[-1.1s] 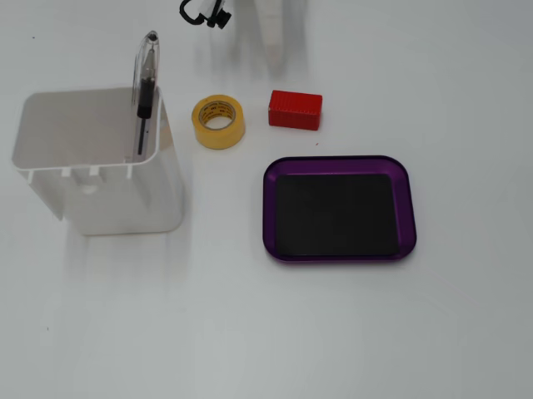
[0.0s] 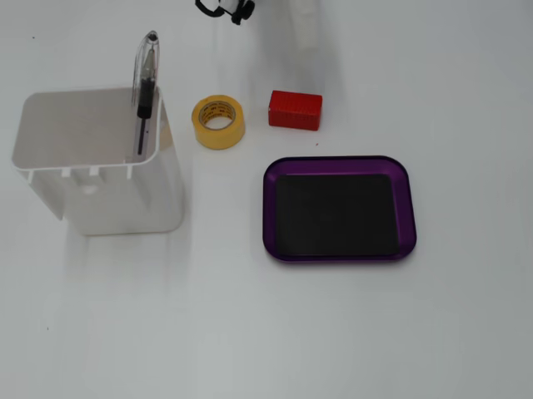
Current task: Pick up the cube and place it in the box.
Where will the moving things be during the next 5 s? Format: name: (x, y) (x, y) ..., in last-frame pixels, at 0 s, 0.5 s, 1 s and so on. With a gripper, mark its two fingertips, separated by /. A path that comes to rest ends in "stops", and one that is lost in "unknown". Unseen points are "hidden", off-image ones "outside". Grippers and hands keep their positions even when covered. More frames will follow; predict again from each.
red block: (295, 110) (295, 110) (295, 110) (316, 106) (366, 113) (357, 151) (334, 197) (329, 206) stops
white robot gripper: (307, 55)/(306, 48) (299, 90)/(298, 71) (290, 126)/(290, 94) (308, 129)/(307, 100) (360, 137)/(357, 106) (351, 174)/(349, 143) (327, 219)/(327, 188) (331, 242)/(327, 190) outside outside outside

